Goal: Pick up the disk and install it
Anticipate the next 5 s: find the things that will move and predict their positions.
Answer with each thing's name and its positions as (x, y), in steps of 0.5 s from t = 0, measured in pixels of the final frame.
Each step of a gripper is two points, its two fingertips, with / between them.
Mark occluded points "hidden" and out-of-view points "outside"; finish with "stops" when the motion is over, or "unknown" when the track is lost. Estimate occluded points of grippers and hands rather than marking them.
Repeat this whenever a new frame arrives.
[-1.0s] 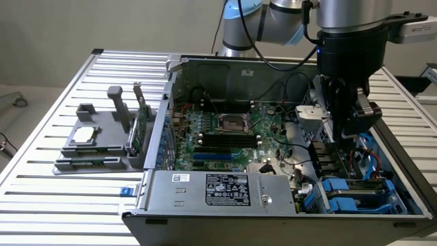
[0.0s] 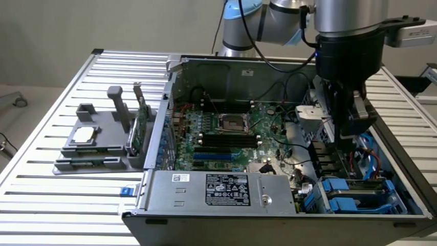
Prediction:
black disk drive: (345, 151) (345, 151) (346, 153) (349, 156) (352, 163) (354, 169) (355, 174) (355, 178) (356, 180) stops
gripper: (344, 147)/(342, 144) (343, 148)/(342, 145) (344, 149)/(343, 147) (348, 152)/(347, 150) (352, 159)/(350, 157) (352, 166)/(350, 164) (353, 171)/(352, 168) (356, 174)/(354, 171) stops

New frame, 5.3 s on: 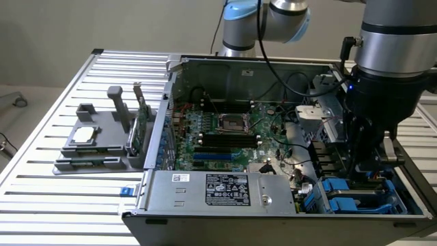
gripper: (356, 177)/(354, 174) (355, 177)/(353, 174) (355, 177)/(353, 174) (356, 178)/(354, 175) (356, 178)/(354, 175) (357, 179)/(355, 176) (358, 180)/(356, 177) (358, 183)/(357, 179) stops

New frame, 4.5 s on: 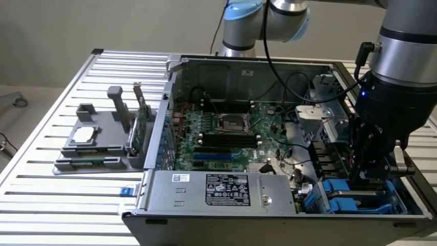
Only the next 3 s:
gripper: (359, 183)/(357, 180) (359, 185)/(356, 178) (363, 189)/(354, 173) (366, 192)/(353, 167) (365, 190)/(352, 166) (356, 190)/(344, 166) (352, 190)/(340, 166)

